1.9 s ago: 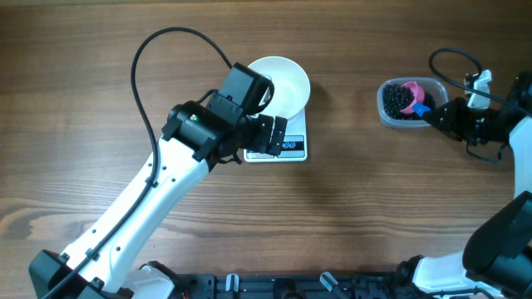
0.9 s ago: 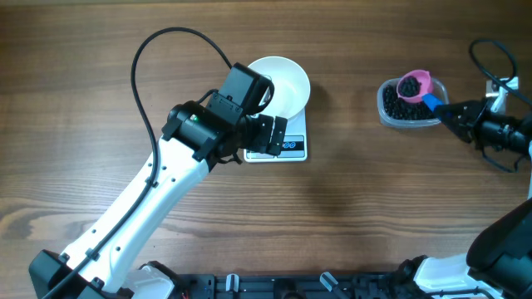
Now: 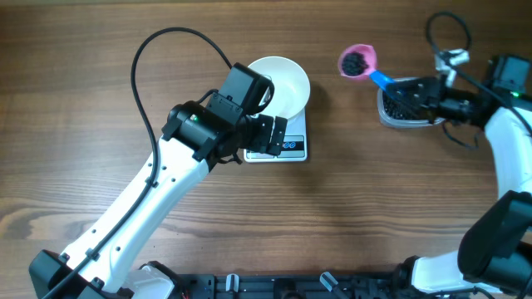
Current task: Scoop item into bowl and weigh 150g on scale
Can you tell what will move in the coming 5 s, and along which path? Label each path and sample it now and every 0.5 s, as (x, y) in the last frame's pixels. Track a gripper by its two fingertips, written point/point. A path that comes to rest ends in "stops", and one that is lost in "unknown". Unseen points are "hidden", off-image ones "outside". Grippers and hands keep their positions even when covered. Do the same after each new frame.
pink scoop with blue handle: (363, 66) (307, 61) (292, 68) (288, 71) (289, 67) (289, 70) (341, 42) (370, 54) (394, 76) (417, 98) (410, 99)
right gripper: (387, 88)/(389, 85) (331, 82)/(334, 79) (314, 88)/(317, 84) (308, 94)/(311, 90) (312, 90)/(315, 86) (315, 90)/(318, 86) (358, 68)/(361, 64) (380, 79)/(383, 76) (396, 98)/(400, 96) (412, 116)/(417, 116) (406, 120)/(411, 119)

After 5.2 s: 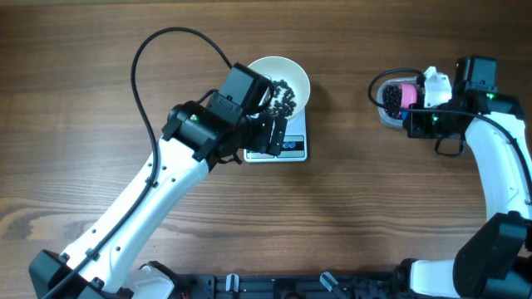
pink scoop with blue handle: (407, 100) (407, 100) (406, 99) (410, 96) (410, 90) (402, 80) (359, 70) (313, 69) (287, 72) (286, 70) (294, 68)
right gripper: (404, 121)/(409, 120) (407, 121)/(411, 117) (407, 120)/(411, 116) (415, 117)/(419, 113) (418, 112)/(421, 109) (414, 104)/(417, 101) (377, 97)/(380, 94) (333, 97)/(337, 93) (306, 99)/(310, 95) (308, 97)/(312, 93) (317, 94)/(320, 90)

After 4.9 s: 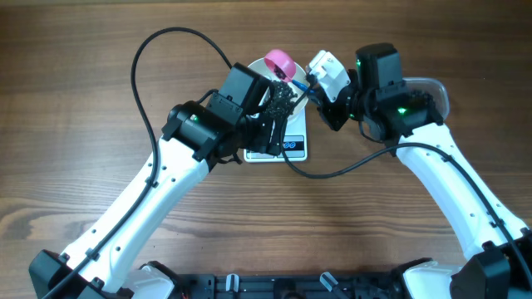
pink scoop with blue handle: (284, 69) (331, 62) (377, 56) (410, 67) (434, 91) (426, 103) (415, 101) (403, 102) stops
right gripper: (309, 96)/(313, 91) (347, 90)/(351, 87) (385, 84)/(389, 82) (411, 92)/(416, 90) (429, 109)/(434, 108) (422, 119)/(427, 118) (411, 120)/(416, 119) (401, 125)/(406, 122) (400, 125)/(405, 121) (402, 123)/(407, 119) (404, 121)/(408, 117)

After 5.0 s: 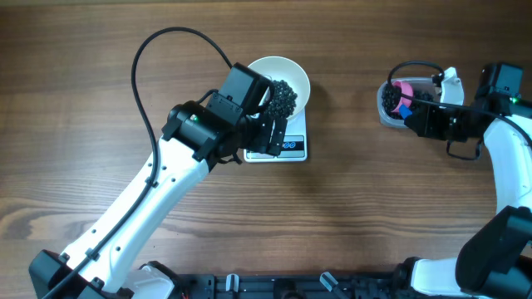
pink scoop with blue handle: (402, 100) (410, 94) (418, 87) (406, 72) (358, 73) (299, 77) (286, 72) (291, 59) (290, 61) (287, 64) (294, 57)
right gripper: (404, 121)/(408, 117) (415, 117)/(419, 114) (427, 114)/(431, 110) (420, 103)/(424, 100) (376, 101)/(379, 98) (319, 101)/(322, 98) (302, 100)/(306, 96) (308, 90)/(312, 85) (309, 89)/(313, 85) (307, 92)/(311, 88) (310, 89)/(314, 86)

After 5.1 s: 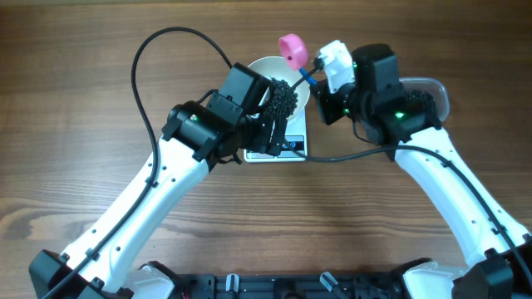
pink scoop with blue handle: (296, 56) (382, 61) (389, 66) (394, 68) (408, 75) (426, 91) (419, 94) (413, 97) (405, 100) stops
right gripper: (311, 88)/(315, 85) (380, 86)/(385, 84) (388, 90)/(393, 87) (393, 90)/(398, 88) (404, 97)/(409, 95) (420, 110)/(425, 109) (415, 115)/(420, 113) (410, 120)/(415, 118) (404, 124)/(409, 121) (406, 126)/(410, 122) (408, 126)/(412, 121)

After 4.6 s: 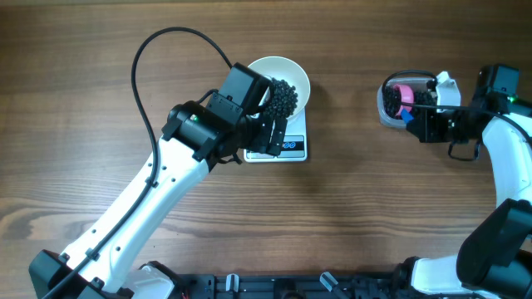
pink scoop with blue handle: (403, 102) (405, 102) (406, 102) (407, 101) (417, 92) (411, 61) (313, 45) (286, 73) (296, 69) (282, 76) (284, 71)
right gripper: (407, 126)/(411, 122) (409, 125)/(413, 121) (411, 125)/(415, 120) (413, 124)/(417, 120) (425, 116)/(429, 113) (422, 94)/(426, 91) (335, 77)/(338, 74) (303, 100)/(306, 96) (313, 98)/(317, 94) (302, 104)/(305, 100) (305, 99)/(308, 95)

